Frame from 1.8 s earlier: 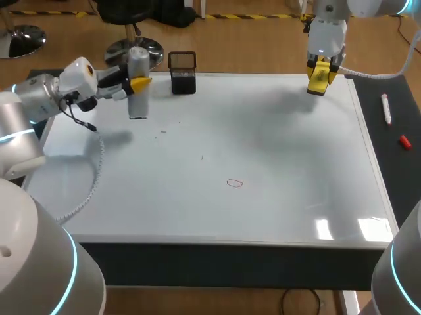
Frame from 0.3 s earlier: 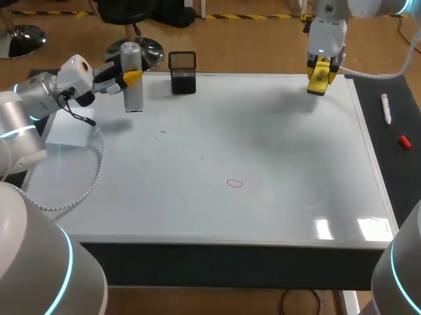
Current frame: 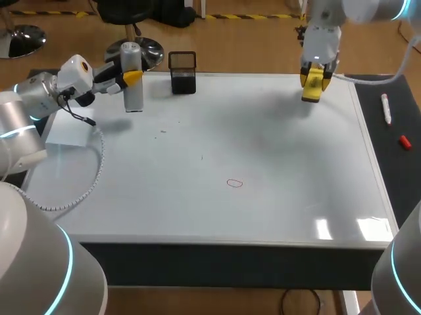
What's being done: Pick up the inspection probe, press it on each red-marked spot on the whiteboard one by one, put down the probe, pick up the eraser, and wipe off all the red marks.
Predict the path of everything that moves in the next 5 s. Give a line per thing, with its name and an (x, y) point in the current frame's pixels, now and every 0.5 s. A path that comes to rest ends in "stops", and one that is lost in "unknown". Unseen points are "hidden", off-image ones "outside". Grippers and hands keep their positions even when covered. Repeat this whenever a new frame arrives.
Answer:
yellow whiteboard eraser: (313, 85) (297, 103) (273, 123) (249, 144) (235, 158) (228, 168) (228, 171) (230, 176) (242, 182) (255, 187) (268, 185)
robot's right gripper: (315, 85) (299, 101) (274, 121) (249, 143) (234, 154) (229, 167) (229, 166) (223, 174) (232, 182) (257, 185) (268, 184)

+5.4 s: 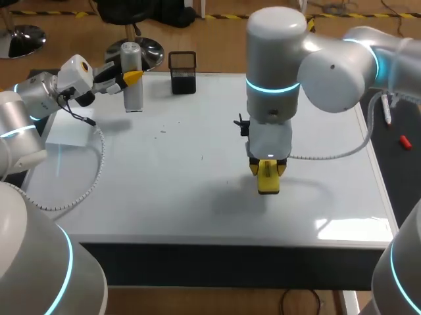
yellow whiteboard eraser: (268, 175) (274, 171) (275, 166) (278, 144) (279, 119) (270, 102) (254, 91) (245, 87) (242, 88) (238, 90) (237, 89)
robot's right gripper: (268, 173) (274, 167) (276, 164) (280, 143) (285, 114) (270, 99) (254, 88) (241, 82) (237, 83) (238, 87) (239, 88)

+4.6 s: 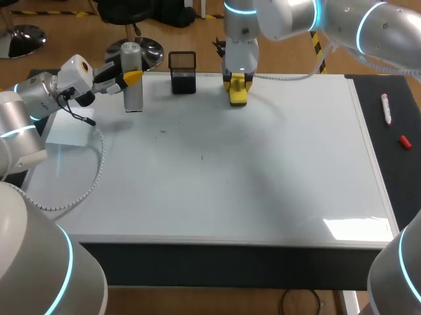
grey inspection probe: (132, 77) (132, 77) (132, 77) (132, 77) (132, 77) (132, 77) (133, 76) (134, 74) (135, 72) (139, 57) (146, 24)
robot's left gripper: (136, 64) (136, 64) (136, 64) (136, 64) (136, 64) (136, 64) (136, 64) (136, 64) (136, 64) (148, 44) (150, 9)
robot's right gripper: (238, 88) (238, 88) (235, 82) (250, 70) (279, 57) (304, 46) (319, 44) stops

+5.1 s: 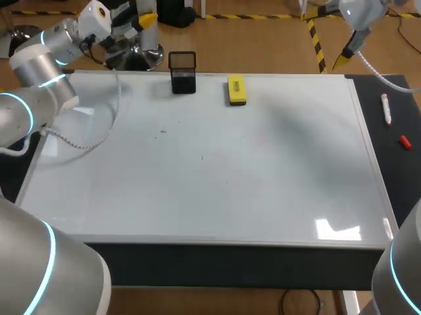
grey inspection probe: (148, 18) (159, 12) (168, 15) (180, 26) (185, 34) (186, 34) (186, 30) (185, 28) (182, 25) (184, 26) (185, 31)
robot's left gripper: (151, 5) outside (174, 1) (184, 13) (191, 22) (191, 23) (190, 16) (189, 14) (186, 13) (188, 12) (190, 19)

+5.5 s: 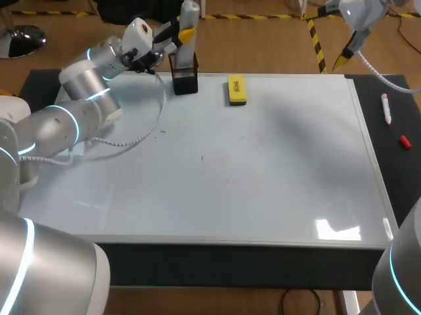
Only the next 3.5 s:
grey inspection probe: (187, 35) (188, 44) (187, 42) (187, 46) (188, 51) (189, 52) (184, 59) (185, 59)
robot's left gripper: (190, 23) (192, 31) (192, 30) (193, 35) (193, 38) (194, 39) (194, 38) (182, 26)

